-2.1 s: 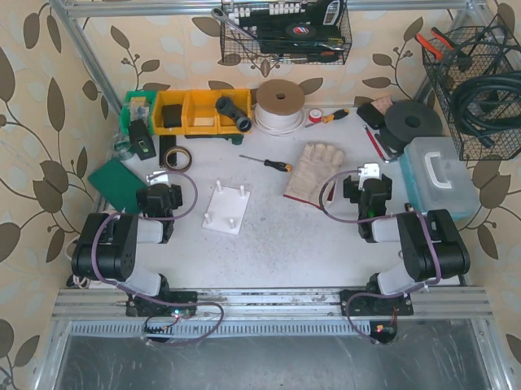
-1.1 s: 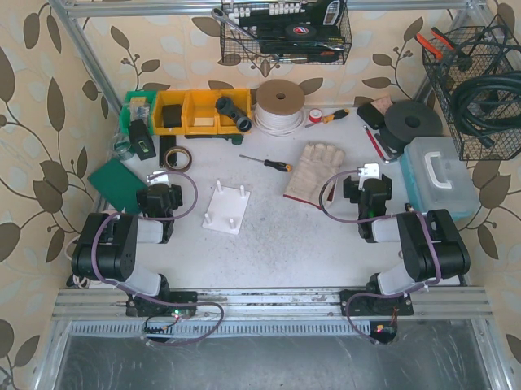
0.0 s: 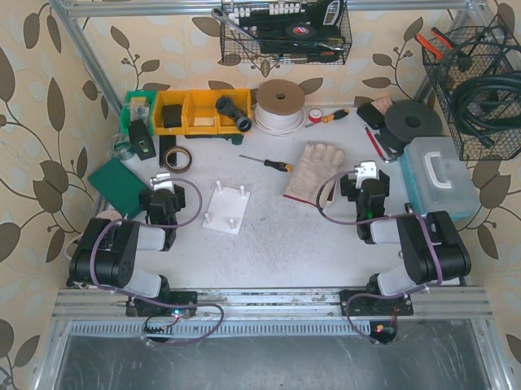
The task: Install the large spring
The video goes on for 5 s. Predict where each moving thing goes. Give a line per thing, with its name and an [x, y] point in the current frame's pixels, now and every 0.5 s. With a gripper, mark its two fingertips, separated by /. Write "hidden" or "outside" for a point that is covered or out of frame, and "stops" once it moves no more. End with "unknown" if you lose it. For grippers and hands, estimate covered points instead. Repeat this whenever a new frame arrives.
beige work glove: [315, 175] [315, 175] [315, 175] [315, 175] [315, 175] [315, 175] [314, 175] [314, 173] [314, 168] [327, 133] [343, 128]
robot's left gripper: [146, 189]/[174, 186] [133, 178]/[162, 171] [132, 178]/[161, 167] [175, 198]/[203, 188] [190, 205]/[215, 195] [193, 202]/[218, 192] stops
robot's right gripper: [348, 174]/[378, 172] [350, 170]/[382, 169] [377, 148]/[411, 158] [354, 162]/[378, 175] [343, 161]/[362, 178] [340, 147]/[358, 165] [324, 148]/[344, 159] [334, 153]/[340, 156] [336, 145]/[337, 145] [344, 105]/[345, 106] [367, 95]/[368, 97]

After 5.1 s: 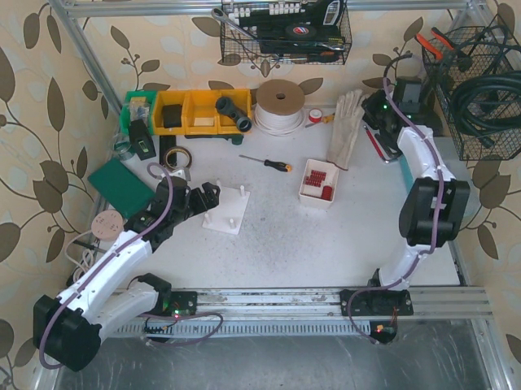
beige work glove: [345, 128] [353, 146] stops
small white box: [319, 184] [319, 184] [319, 184] [319, 185] [318, 186] [317, 188] [310, 196] stops
large red spring: [318, 175] [318, 175] [318, 175] [318, 176] [316, 178] [314, 180] [306, 190] [305, 191] [304, 192] hidden hidden
red spring: [313, 181] [313, 181] [313, 181] [313, 183] [312, 185] [310, 188] [303, 203] [302, 207] [302, 208] hidden hidden
short red spring: [326, 193] [326, 193] [326, 193] [326, 193] [325, 195] [325, 197] [315, 205] [317, 206] [317, 206] hidden hidden
robot's left gripper: [193, 199]/[218, 189] [193, 198]/[217, 187] [192, 198]/[217, 188] [192, 198]/[217, 188] [192, 198]/[217, 188] [193, 199]/[217, 188] [193, 199]/[218, 189] [195, 203]/[219, 193] [191, 209]/[212, 202] [200, 220]/[214, 217] [203, 220]/[215, 218]
robot's right gripper: [366, 101]/[368, 103] [364, 97]/[380, 119] [330, 149]/[355, 161] [330, 187]/[349, 193] [332, 190]/[342, 193] [331, 195]/[333, 195] [325, 203]/[326, 203] [317, 201]/[336, 202] [282, 212]/[301, 210] [279, 212]/[298, 208] [279, 210]/[298, 207]

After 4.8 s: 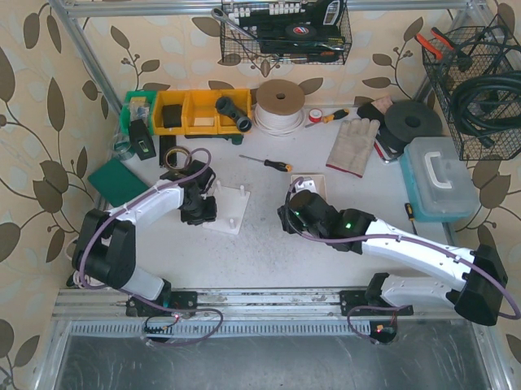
robot's left gripper: [202, 221]/[214, 219] [211, 217]/[222, 216] [218, 216]/[230, 215] [203, 210]/[220, 206] [198, 205]/[219, 199] stops
robot's right gripper: [279, 211]/[298, 207] [280, 210]/[299, 207] [281, 210]/[309, 207] [292, 204]/[323, 206] [302, 187]/[325, 190] [296, 187]/[318, 188] [296, 185]/[319, 186] [296, 186]/[318, 187] stops

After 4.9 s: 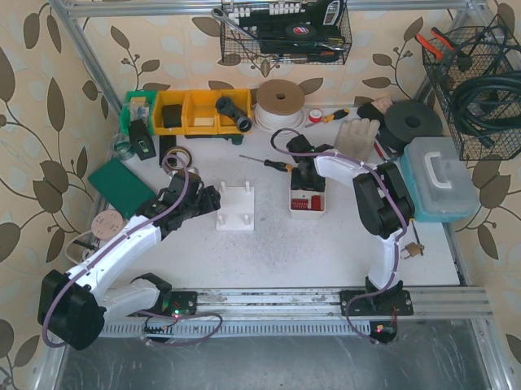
large red spring: hidden hidden hidden [287, 200] [283, 207] [280, 211] [279, 208] [268, 203] [238, 194] [229, 199] [229, 198]
robot's left gripper: [198, 202]/[219, 195] [199, 202]/[219, 195] [222, 195]/[235, 187] [268, 202]/[271, 195] [277, 207]/[281, 200] [283, 207]/[286, 203] [284, 205]/[286, 202] [271, 200]/[275, 196] [229, 188]/[233, 181] [222, 198]/[225, 190] [224, 194]/[226, 186]
robot's right gripper: [298, 186]/[316, 188] [301, 184]/[314, 184] [289, 188]/[299, 178] [278, 213]/[283, 198] [275, 220]/[278, 204] [275, 220]/[278, 204] [275, 219]/[278, 203] [276, 199]/[298, 173] [247, 209]/[265, 192] [229, 207]/[246, 191] [226, 210]/[241, 194]

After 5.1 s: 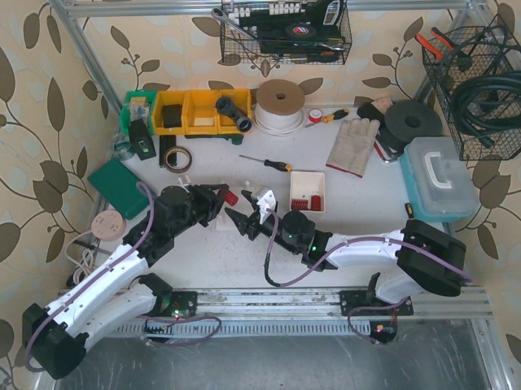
large red spring: [230, 197] [233, 198] [235, 198] [236, 198] [237, 198] [238, 198] [240, 198] [243, 196] hidden hidden hidden
robot's left gripper: [225, 194]/[226, 186] [228, 196]/[230, 189] [231, 196]/[233, 189] [231, 195]/[233, 188] [232, 195]/[234, 187] [232, 195]/[234, 187] [233, 195]/[235, 187] [229, 203]/[233, 184] [202, 214]/[217, 197] [188, 215]/[209, 205] [176, 211]/[195, 197]
robot's right gripper: [226, 209]/[242, 193] [228, 207]/[243, 192] [231, 204]/[241, 194] [231, 204]/[243, 194] [231, 205]/[244, 193] [232, 203]/[244, 192] [234, 201]/[241, 195] [236, 202]/[242, 196] [251, 184]/[258, 180] [257, 191]/[264, 187] [250, 181]/[257, 177]

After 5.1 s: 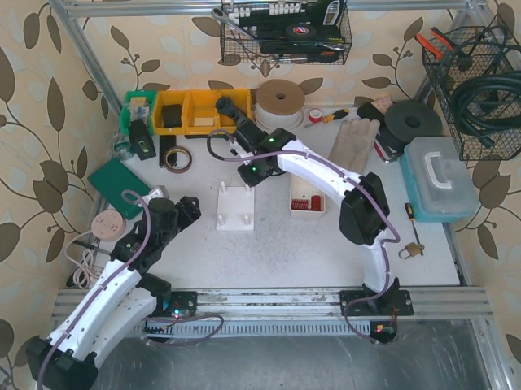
robot's left gripper: [178, 214]/[197, 200] [182, 212]/[201, 199] [183, 212]/[201, 199] [183, 212]/[202, 199] [184, 212]/[202, 198] [185, 211]/[204, 198] [191, 213]/[210, 201] [197, 207]/[215, 196] [201, 207]/[220, 197] stops
robot's right gripper: [248, 181]/[254, 176] [248, 183]/[254, 179] [247, 183]/[253, 178] [246, 186]/[252, 181] [245, 192]/[255, 185] [249, 173]/[266, 164] [318, 172]/[344, 174] [305, 182]/[323, 184] [300, 200]/[317, 201] [300, 200]/[318, 201] [300, 194]/[316, 197]

